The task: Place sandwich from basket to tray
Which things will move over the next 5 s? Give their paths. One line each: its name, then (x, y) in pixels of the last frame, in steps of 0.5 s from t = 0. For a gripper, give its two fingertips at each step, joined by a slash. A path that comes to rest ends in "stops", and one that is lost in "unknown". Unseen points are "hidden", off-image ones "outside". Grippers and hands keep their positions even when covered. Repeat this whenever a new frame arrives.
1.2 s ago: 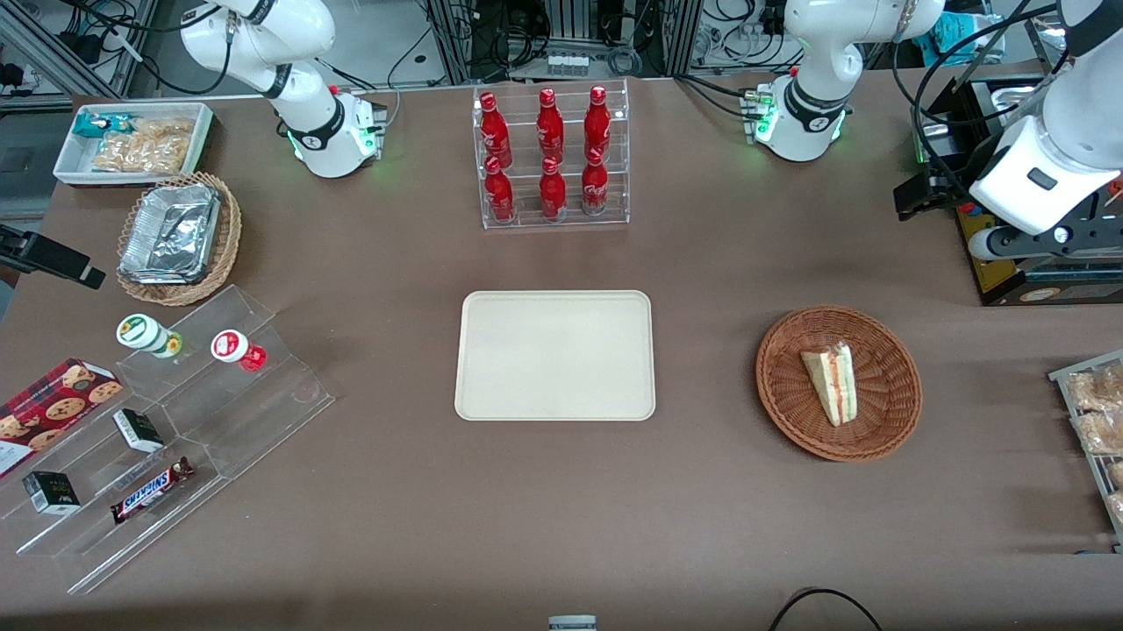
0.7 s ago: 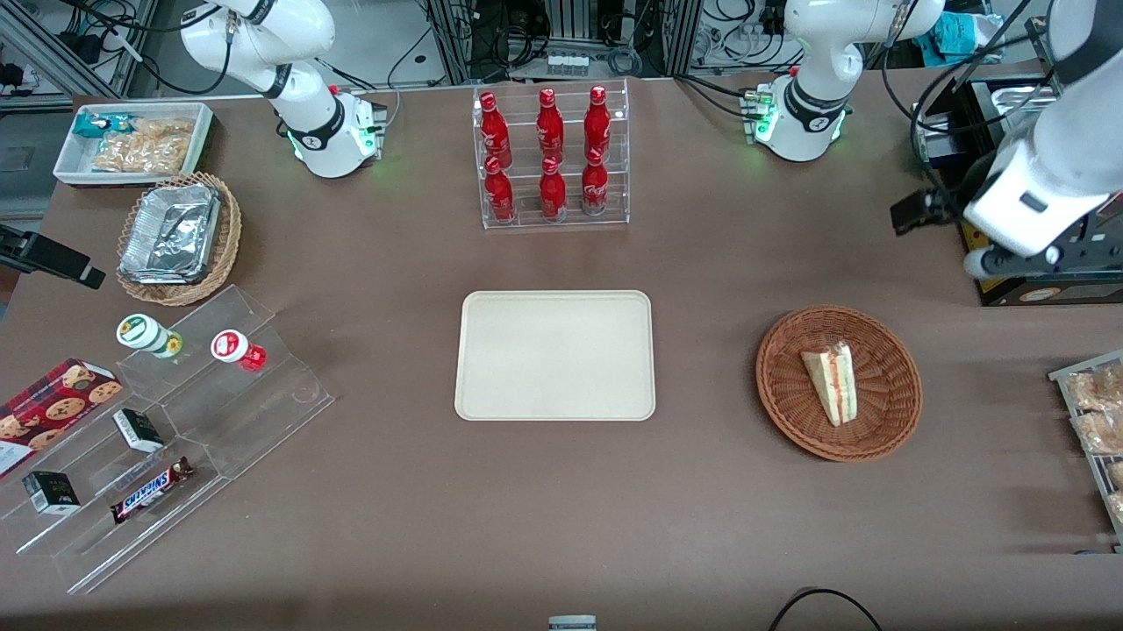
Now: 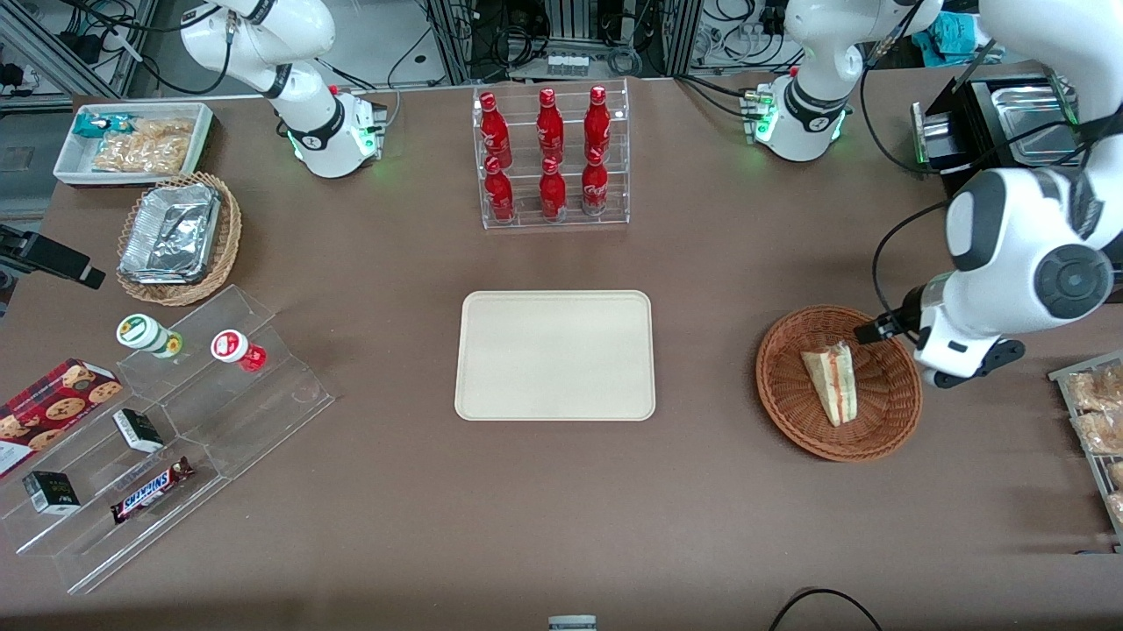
wrapped triangular sandwich: (832, 382) (832, 382) (832, 382) (832, 383) (788, 382) (671, 372) (589, 369) (574, 373) hidden hidden (574, 373)
gripper: (861, 331)/(910, 310) (839, 362)/(883, 339) (818, 373)/(860, 352) (811, 368)/(833, 358) (811, 361)/(821, 359) (650, 336)/(660, 336) (581, 345)/(591, 343) (558, 357)/(599, 351) (575, 379)/(628, 368) (722, 368)/(785, 355) (876, 307)/(945, 299)

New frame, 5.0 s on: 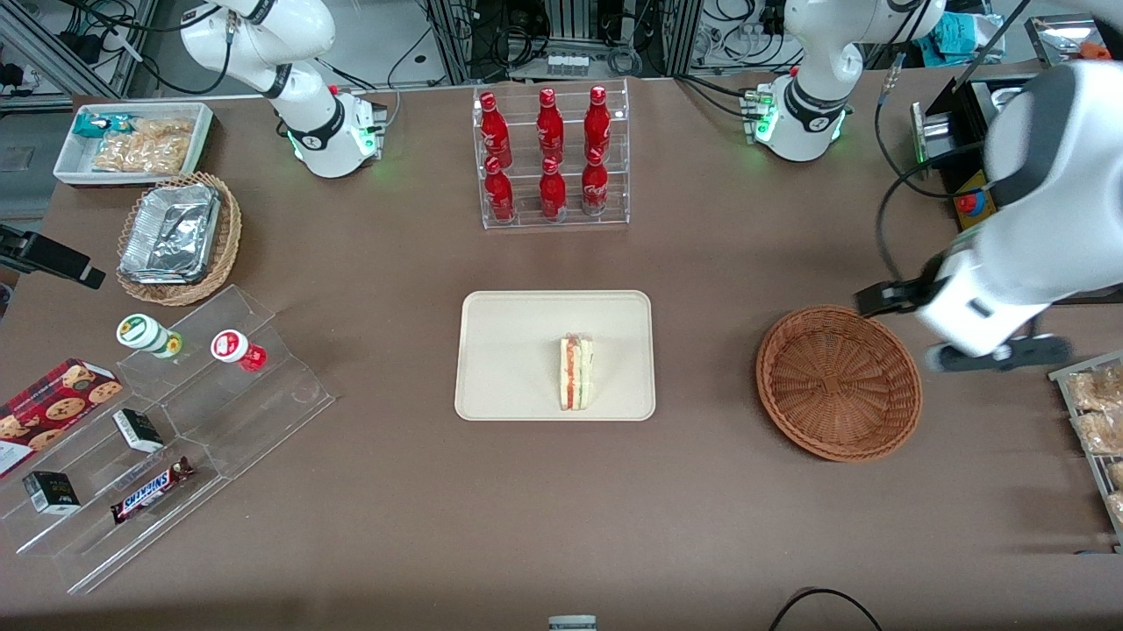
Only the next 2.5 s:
gripper: (867, 311)/(936, 304) (913, 243)/(985, 233) (922, 219)/(998, 207) (916, 210)/(992, 199) (917, 218)/(993, 207) (918, 227)/(995, 223)

